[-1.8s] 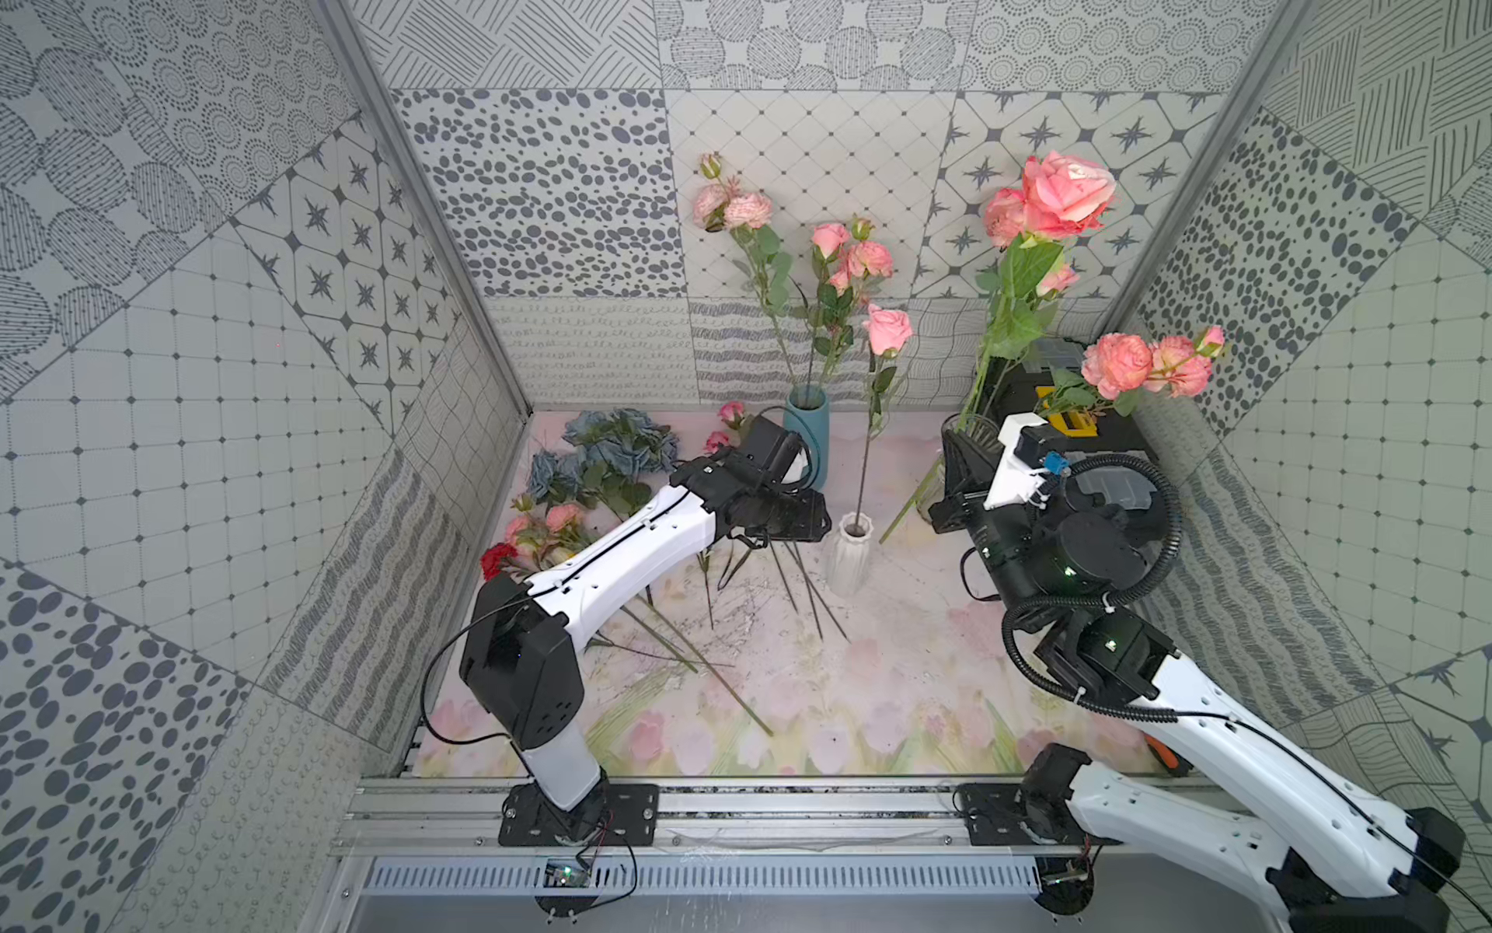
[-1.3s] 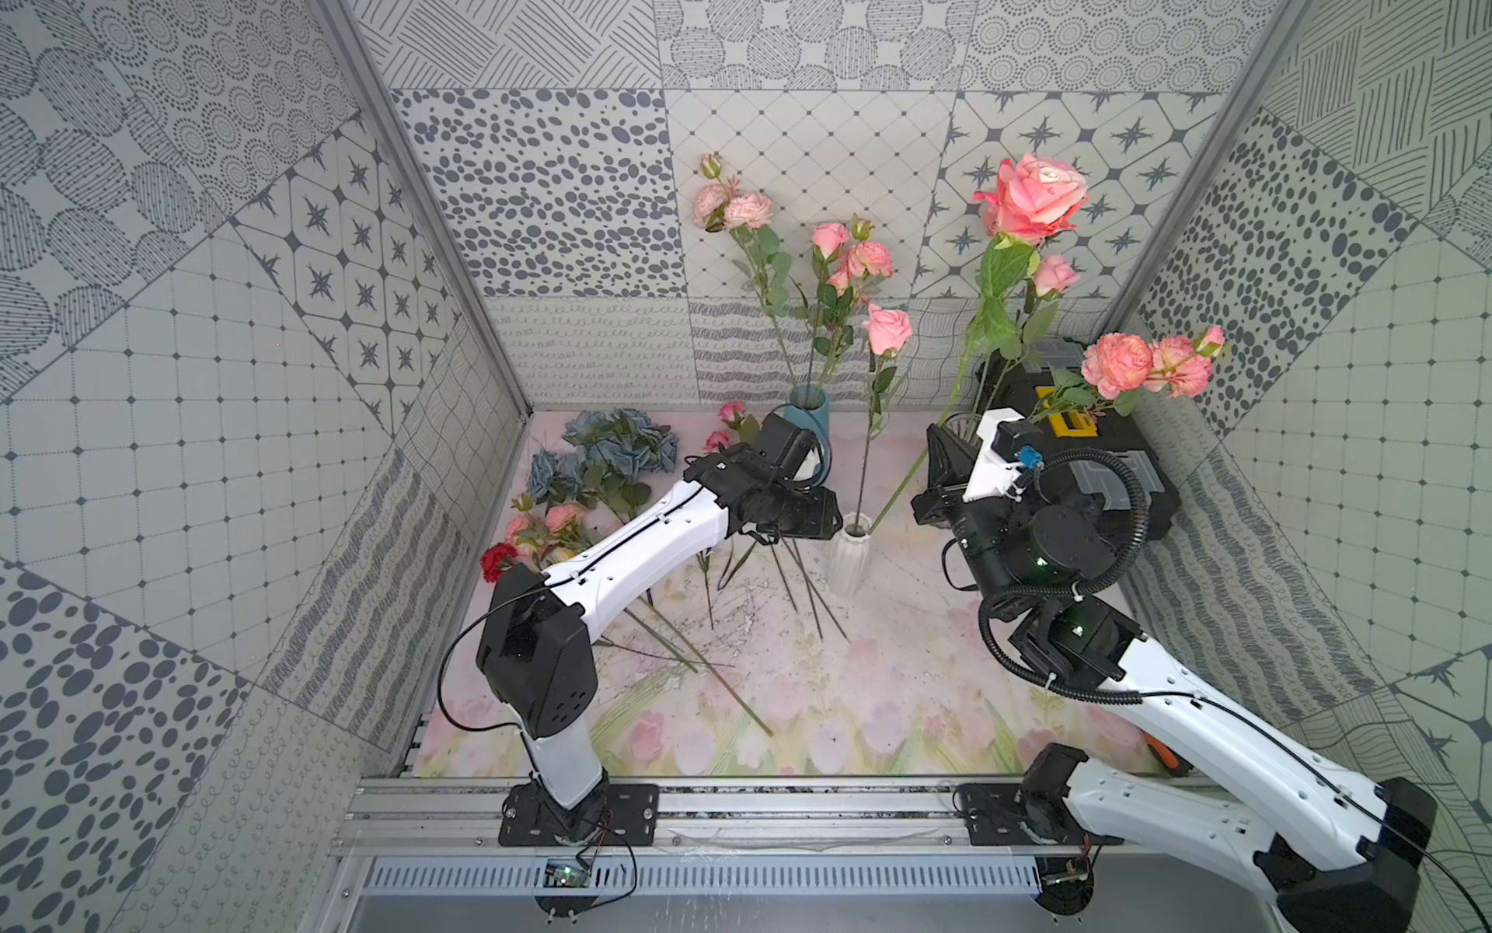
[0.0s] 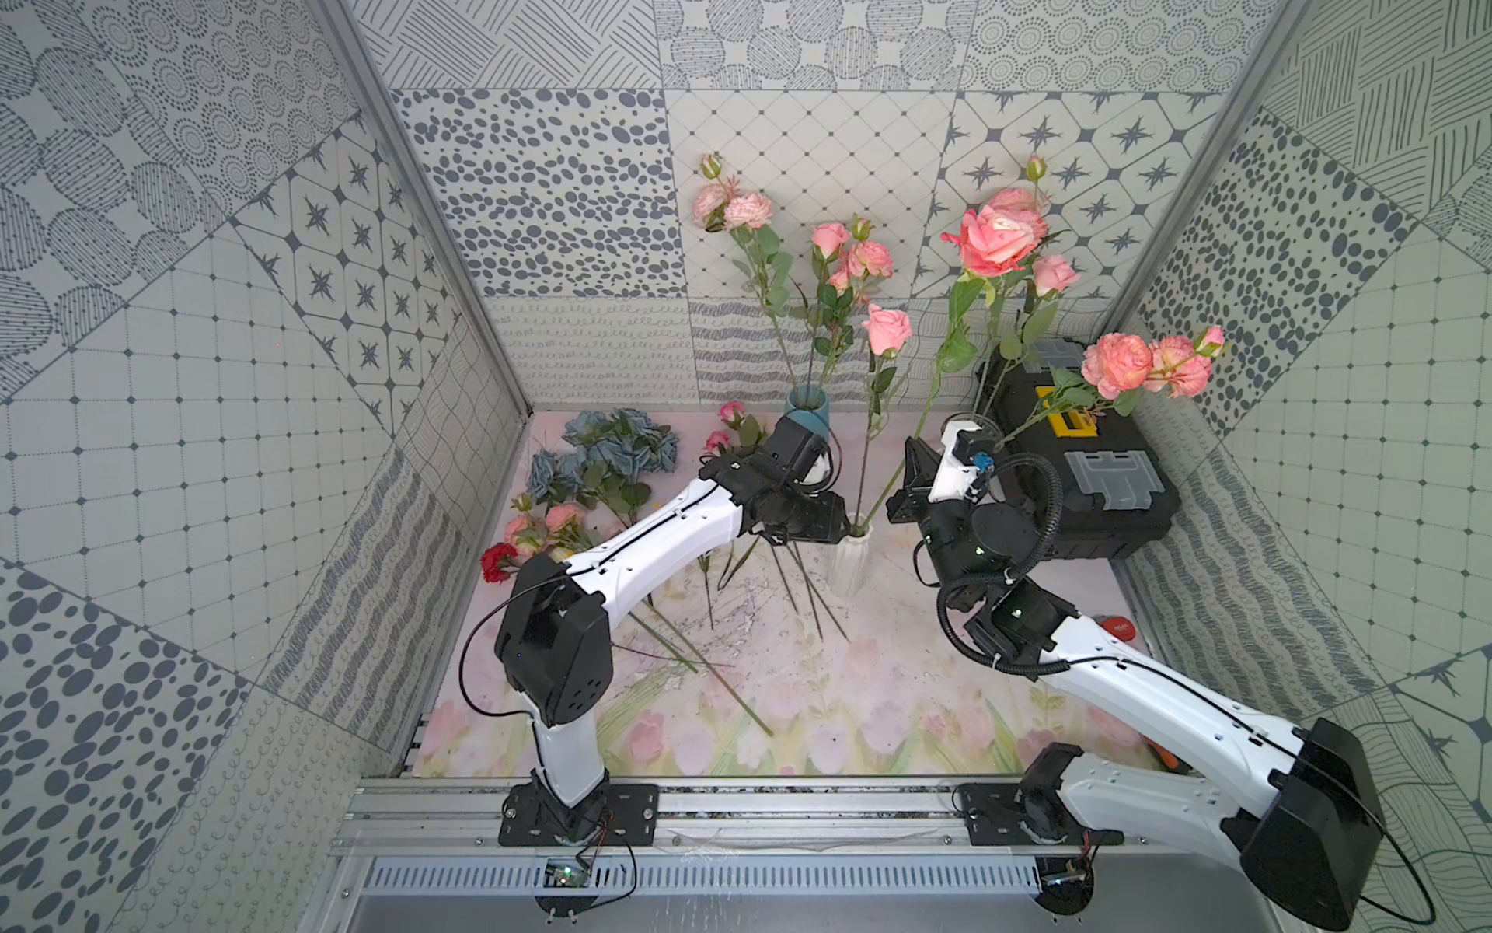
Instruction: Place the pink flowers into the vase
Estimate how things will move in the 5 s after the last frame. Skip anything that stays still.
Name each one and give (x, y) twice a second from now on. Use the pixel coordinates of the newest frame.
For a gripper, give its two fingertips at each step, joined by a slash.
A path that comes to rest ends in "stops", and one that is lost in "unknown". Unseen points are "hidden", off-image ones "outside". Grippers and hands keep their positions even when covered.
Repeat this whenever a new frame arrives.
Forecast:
large coral-pink rose: (965, 331) (940, 352) (921, 373) (914, 383) (942, 418) stops
robot's left gripper: (821, 529)/(850, 531) (822, 529)/(851, 531) (822, 529)/(851, 531) (822, 528)/(852, 530) (823, 528)/(852, 530) (823, 528)/(852, 530) (824, 525)/(853, 527) (826, 519)/(856, 522) (819, 510)/(849, 512) (723, 493)/(756, 487) (628, 512)/(661, 496)
robot's right gripper: (909, 439)/(911, 439) (894, 452)/(896, 452) (881, 473)/(883, 473) (877, 481)/(883, 481) (874, 484)/(891, 485) (877, 491)/(905, 492) (883, 513)/(916, 510) (908, 531)/(943, 527) (881, 534)/(913, 523) (819, 559)/(846, 537) (797, 549)/(820, 526)

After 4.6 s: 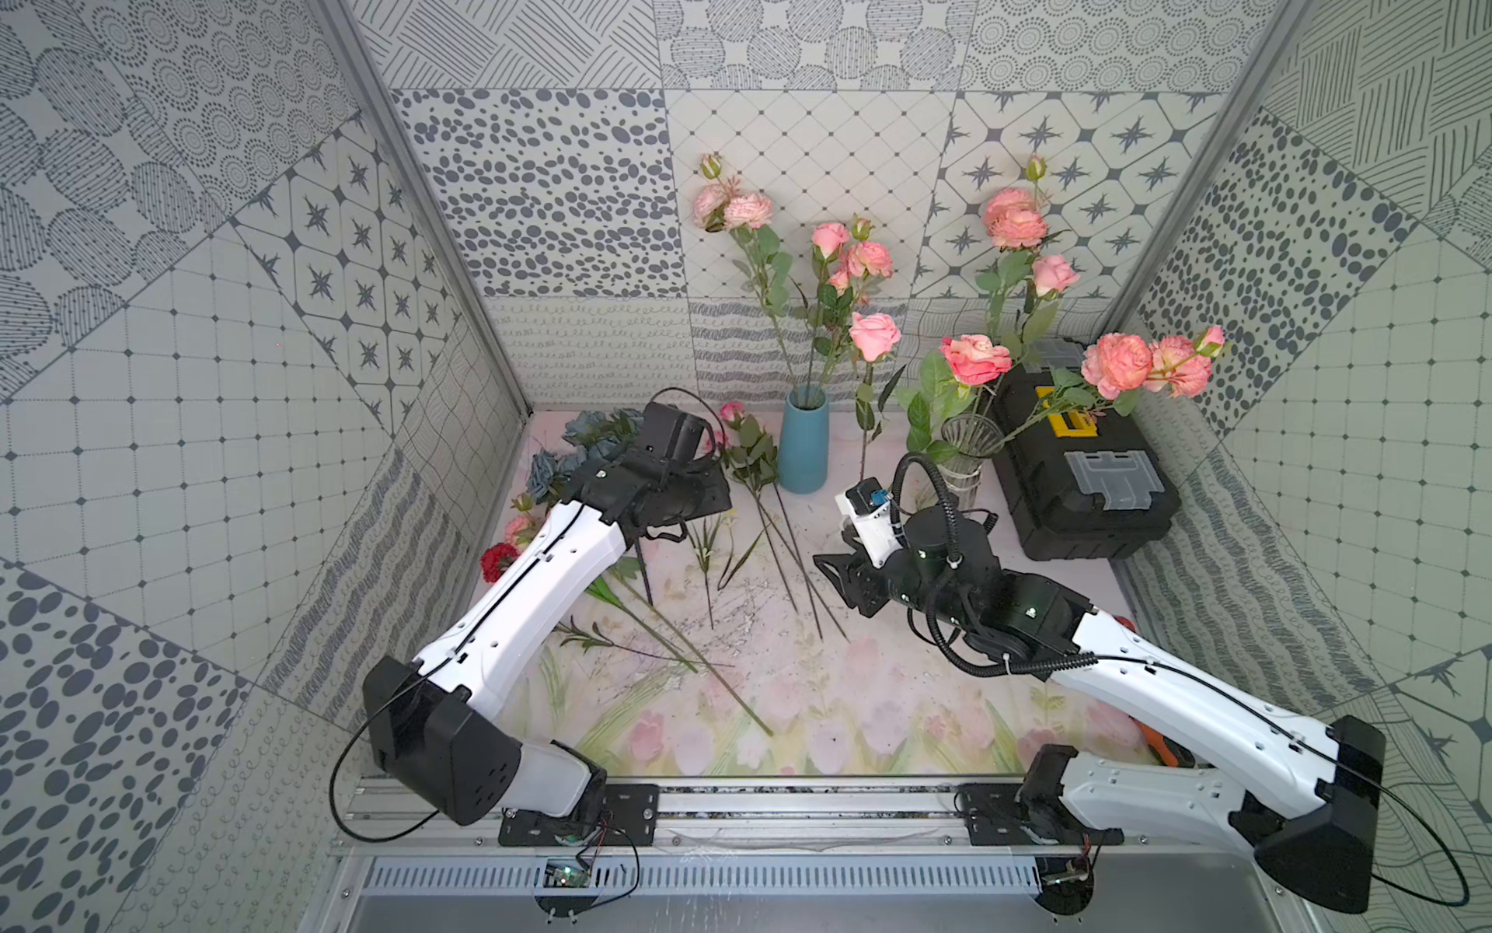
robot's left gripper: (696, 496)/(728, 488) (610, 521)/(643, 502) (571, 576)/(599, 552) (587, 585)/(609, 563) (552, 576)/(571, 551) (566, 591)/(584, 566) (578, 606)/(596, 583) (593, 604)/(610, 583) (600, 610)/(616, 590) (601, 614)/(608, 604) (605, 597)/(606, 596)

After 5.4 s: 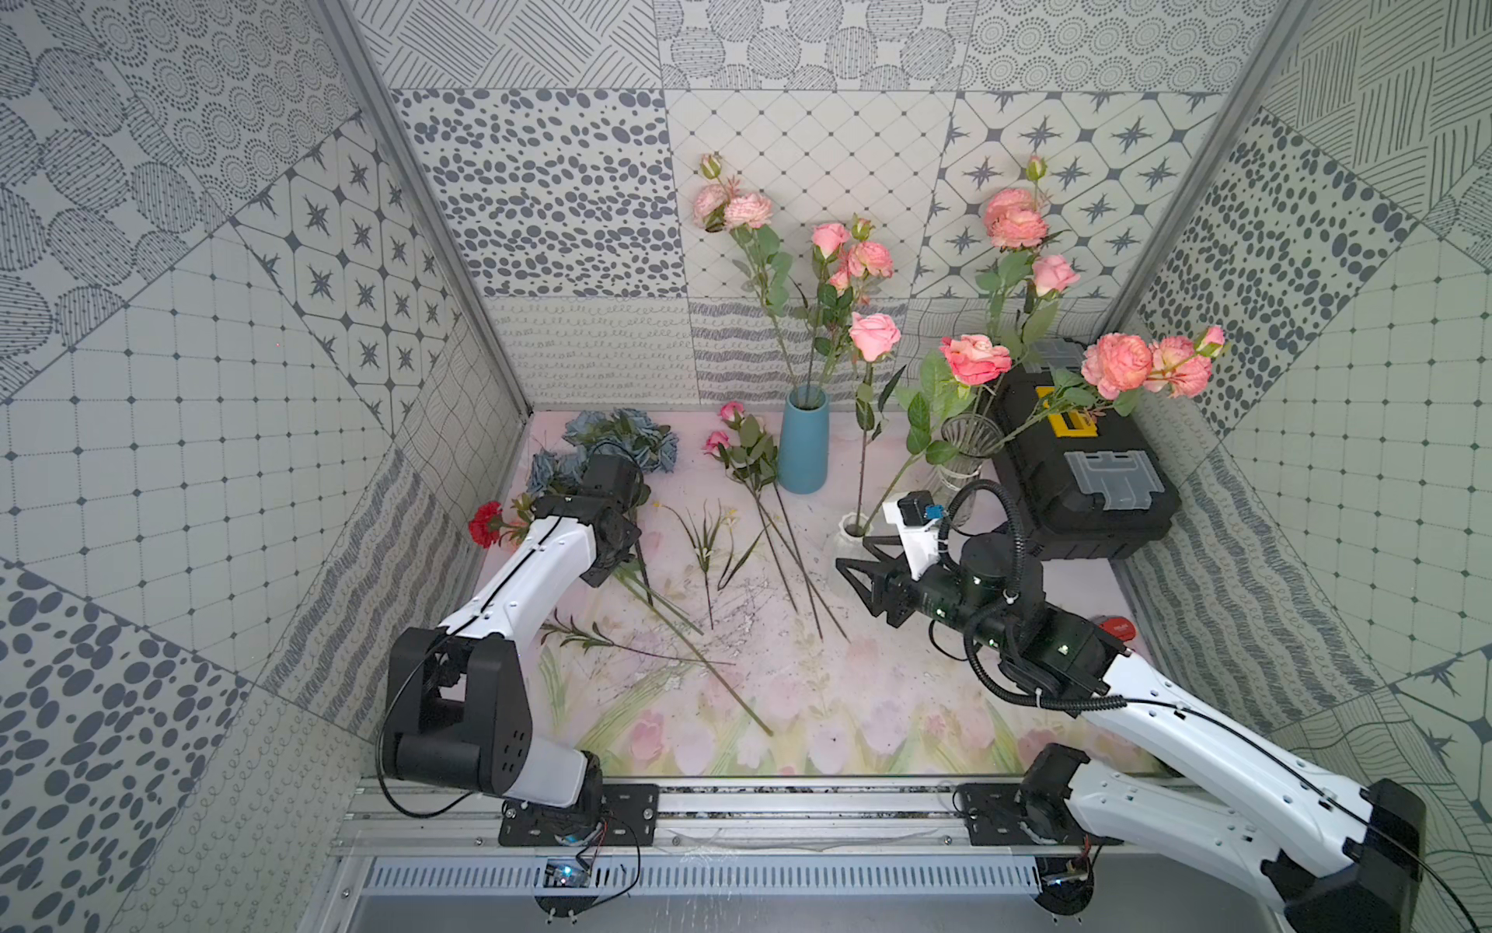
red rose: (534, 536) (615, 457) (709, 462) (710, 473) (697, 483) (700, 494) (702, 506) stops
yellow tulip: (604, 562) (688, 515) (746, 515) (737, 530) (702, 537) (703, 552) (704, 567) stops
robot's left gripper: (604, 556)/(604, 556) (668, 498)/(669, 497) (741, 504)/(741, 503) (733, 523)/(753, 518) (695, 520)/(719, 509) (713, 525)/(733, 513) (661, 539)/(680, 527) (655, 571)/(672, 560) (678, 567)/(701, 559) (674, 584)/(697, 582) (665, 592)/(684, 593)

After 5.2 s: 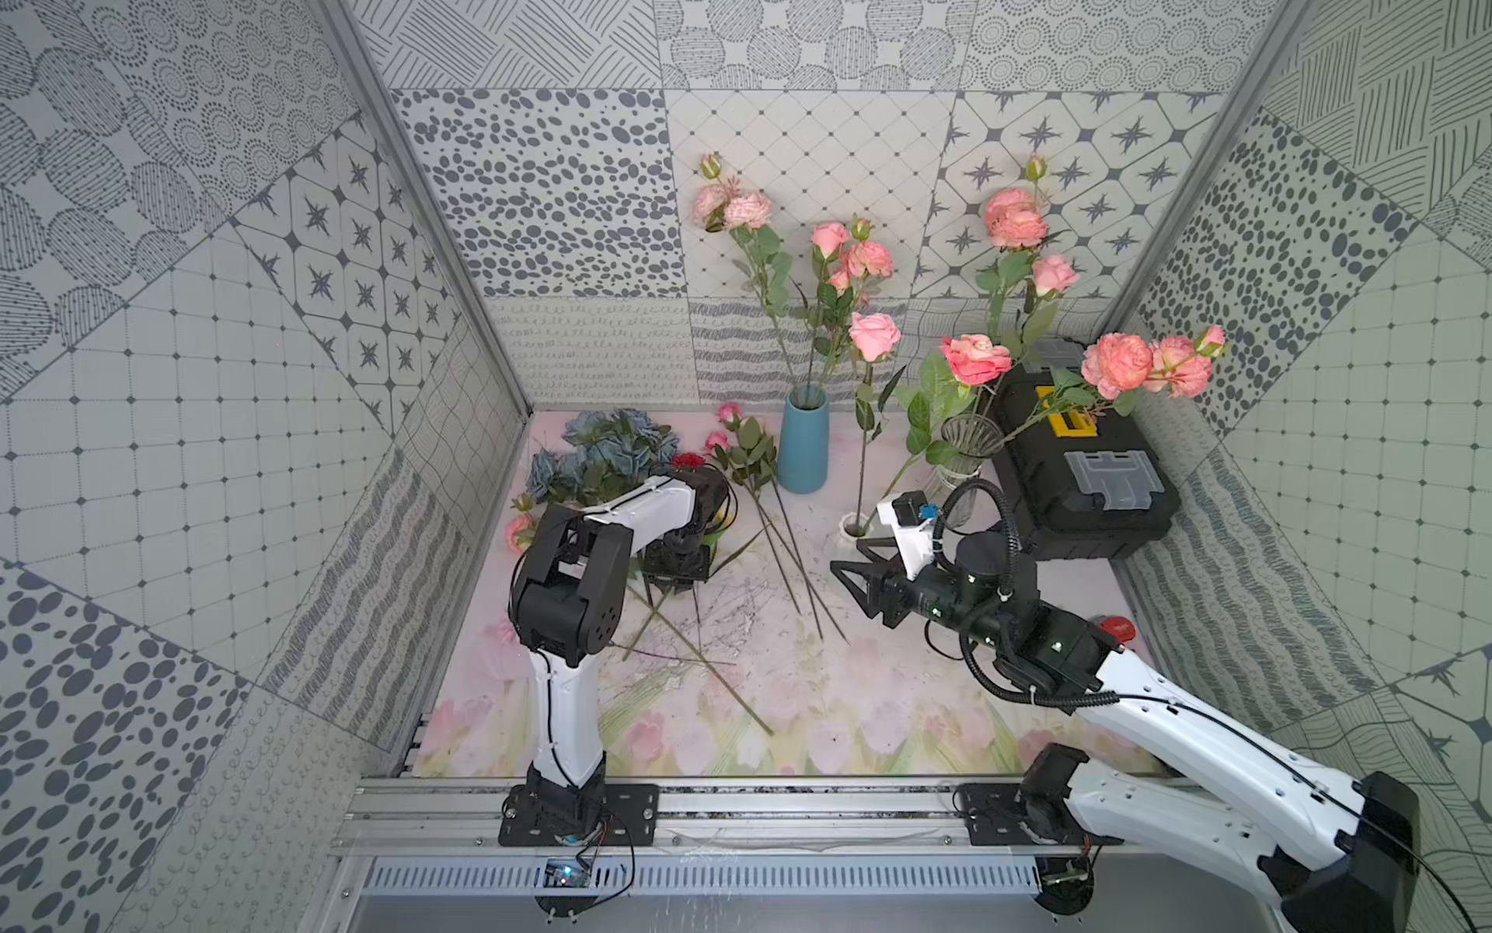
pink peony spray: (592, 571) (592, 571) (592, 571) (592, 571) (592, 571) (592, 571) (592, 571) (592, 571) (592, 571) (578, 567) (564, 518)
yellow tulip: (690, 560) (688, 547) (715, 535) (727, 536) stops
robot's left gripper: (668, 591)/(676, 592) (686, 572)/(686, 572) (718, 561)/(720, 561) (704, 551)/(728, 545) (623, 588)/(642, 576) (612, 601)/(627, 589) (622, 593)/(635, 582) (629, 592)/(637, 585) (629, 589)/(630, 587) (615, 582)/(616, 581) (604, 537)/(606, 536)

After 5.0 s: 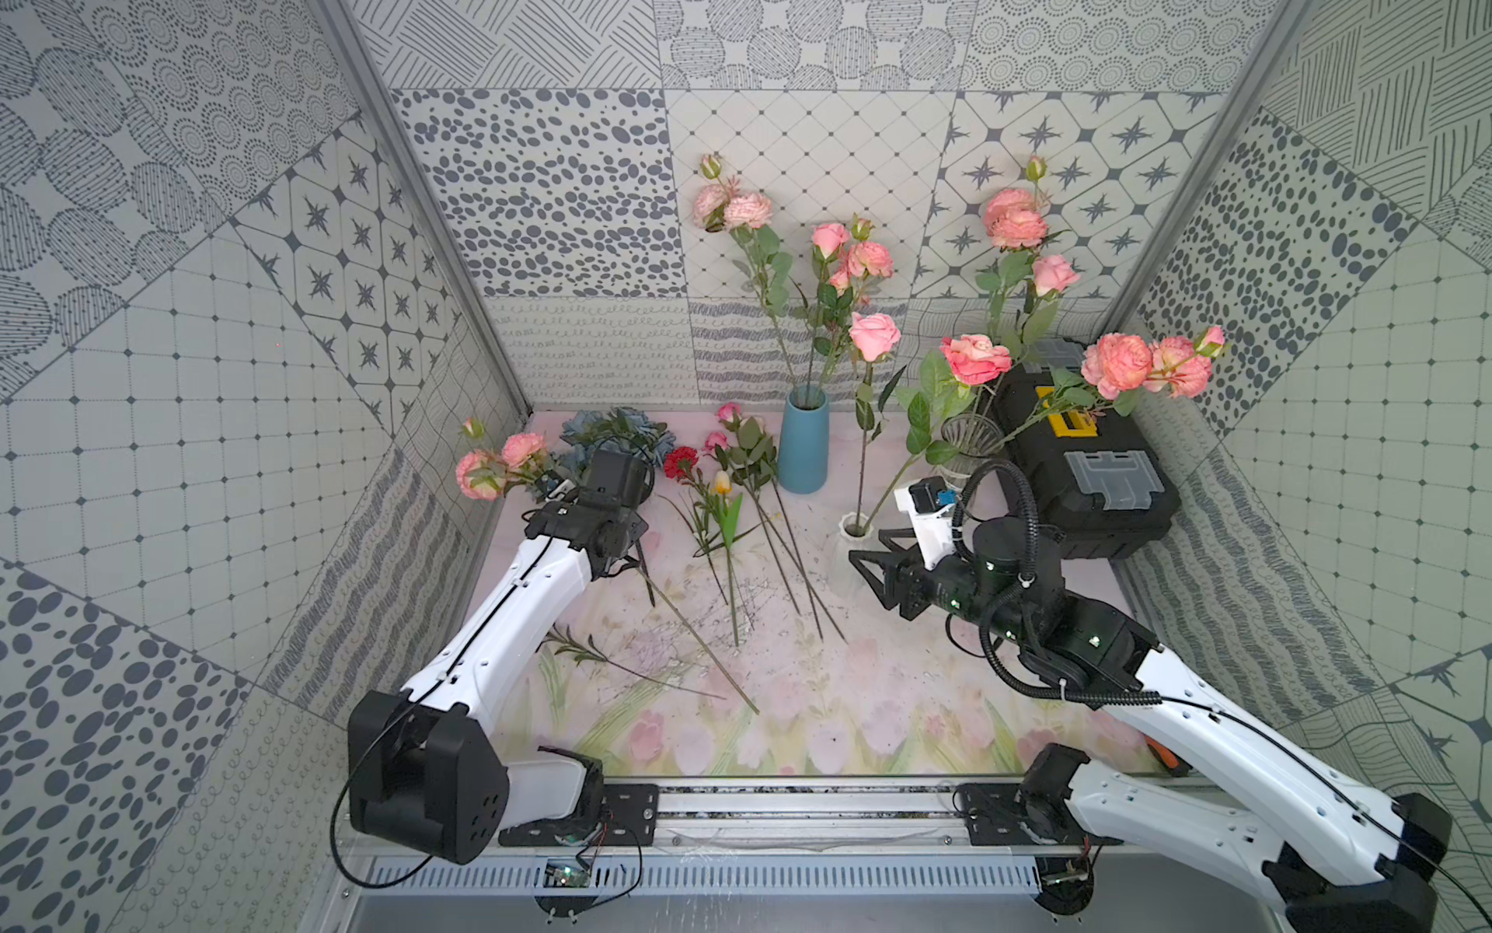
pink peony spray: (564, 518) (629, 471) (693, 425) (744, 395) (774, 392) (771, 384) (755, 377) (774, 367) (780, 331) (797, 285) (824, 245)
robot's left gripper: (604, 537)/(606, 536) (623, 502)/(625, 501) (712, 445)/(713, 445) (772, 436)/(773, 435) (789, 442)/(790, 442) (789, 441)/(790, 440) (776, 436)/(791, 433) (725, 462)/(748, 458) (653, 493)/(678, 484) (654, 512)/(676, 503) (677, 536)/(697, 526)
robot's right gripper: (850, 555)/(877, 537) (860, 546)/(888, 528) (819, 539)/(842, 521) (788, 525)/(809, 510) (780, 510)/(799, 498) (785, 509)/(786, 508) (789, 509)/(790, 508) (805, 489)/(807, 488) (815, 464)/(817, 463) (839, 440)/(841, 439) (865, 419)/(867, 418)

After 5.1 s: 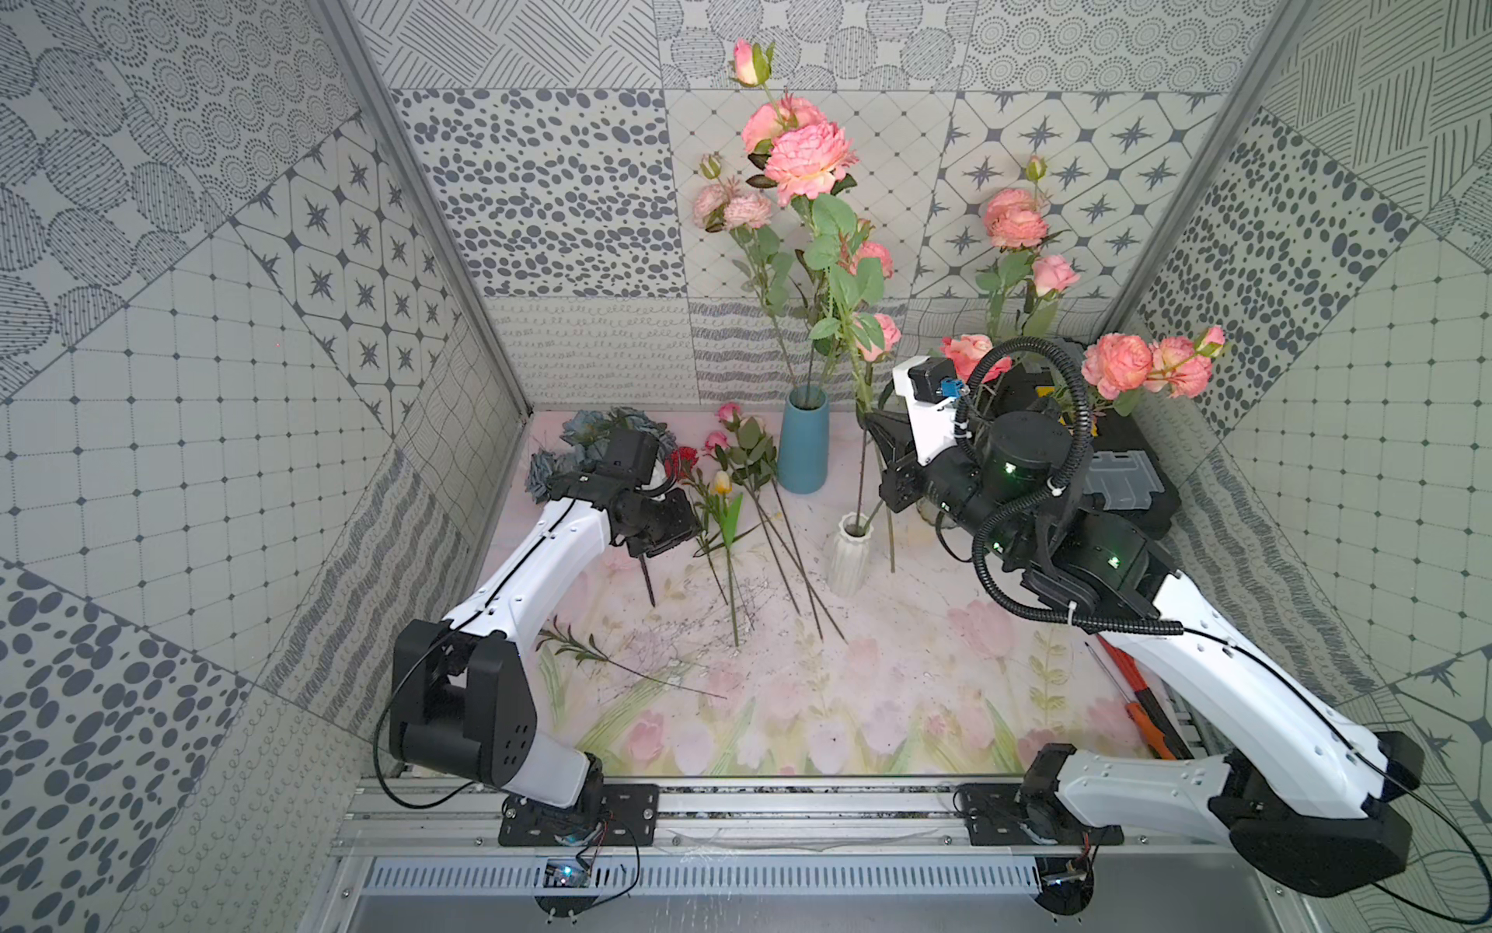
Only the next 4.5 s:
pink peony spray: (828, 240) (842, 205) (786, 240) (749, 297) (748, 329) (766, 336) (770, 343) (774, 352) (781, 355) (789, 358)
robot's left gripper: (682, 538)/(702, 529) (714, 546)/(734, 537) (717, 546)/(736, 537) stops
robot's right gripper: (865, 417)/(868, 415) (857, 395)/(859, 394) (819, 401)/(821, 400) (808, 437)/(809, 435) (808, 461)/(810, 460) (820, 464)/(822, 463) (822, 474)/(824, 473) (824, 477)/(825, 476) stops

